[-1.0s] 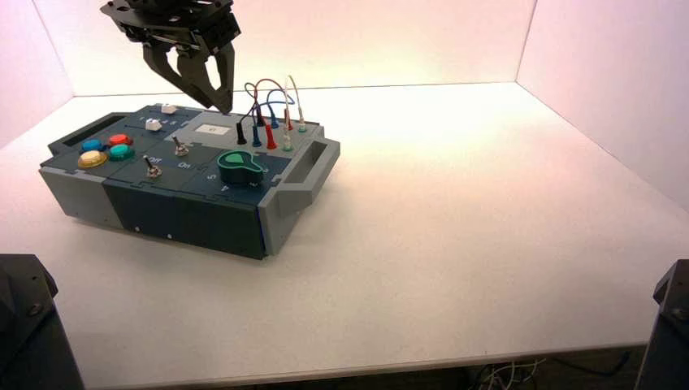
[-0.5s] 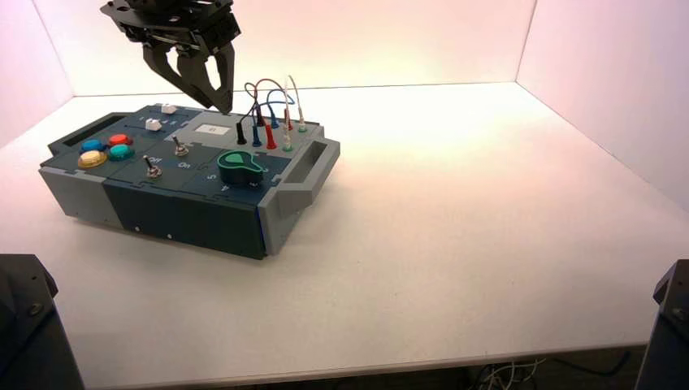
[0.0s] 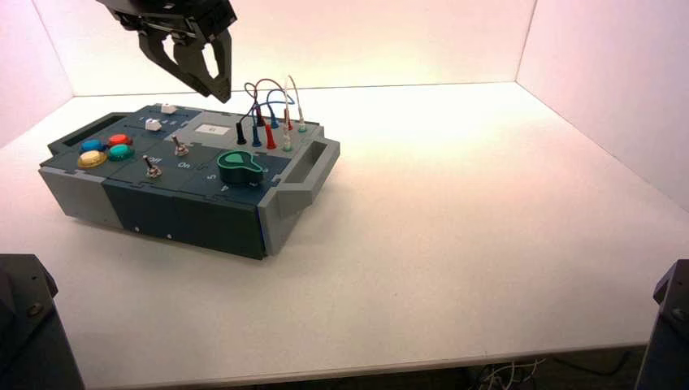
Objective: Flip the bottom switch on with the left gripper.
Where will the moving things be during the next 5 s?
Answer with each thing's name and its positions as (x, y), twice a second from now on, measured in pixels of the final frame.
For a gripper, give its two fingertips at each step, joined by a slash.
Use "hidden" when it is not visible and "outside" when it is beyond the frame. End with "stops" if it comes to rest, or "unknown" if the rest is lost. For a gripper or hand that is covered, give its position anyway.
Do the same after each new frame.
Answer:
robot's left gripper: (191, 84)/(238, 104) (144, 80)/(199, 91) (90, 106)/(150, 117) (65, 109)/(130, 120) (62, 122)/(127, 133) (81, 139)/(143, 151) (89, 128)/(133, 138) (90, 142)/(110, 146) (103, 161)/(120, 164) (117, 159)/(118, 159) (127, 158)/(127, 158)
robot's right gripper: outside outside (577, 5)/(644, 3) (428, 50)/(490, 42) (347, 125)/(402, 112) (329, 163)/(372, 150) (343, 172)/(352, 169) (340, 174)/(348, 171) stops

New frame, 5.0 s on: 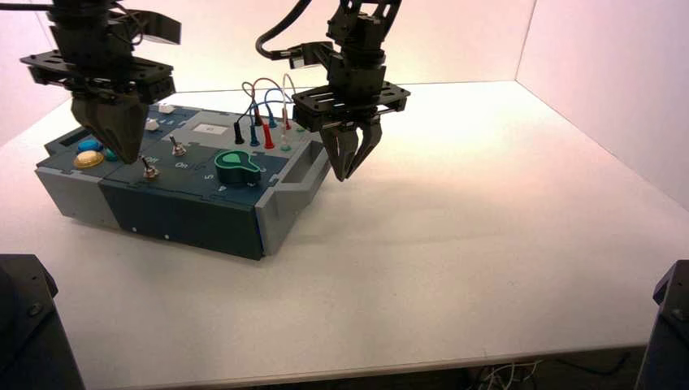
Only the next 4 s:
robot's left gripper: (127, 158)/(127, 158) (138, 161)/(138, 161) (135, 158)/(139, 160) (75, 119)/(153, 135) (67, 83)/(151, 97) (91, 56)/(173, 67) (101, 73)/(180, 87) (100, 72)/(179, 86) (101, 67)/(181, 81)
robot's right gripper: (337, 176)/(344, 173) (337, 176)/(344, 173) (336, 176)/(342, 174) (335, 172)/(341, 170) (329, 138)/(335, 137) (340, 96)/(351, 94) outside/(449, 3) outside (498, 22)/(568, 24)

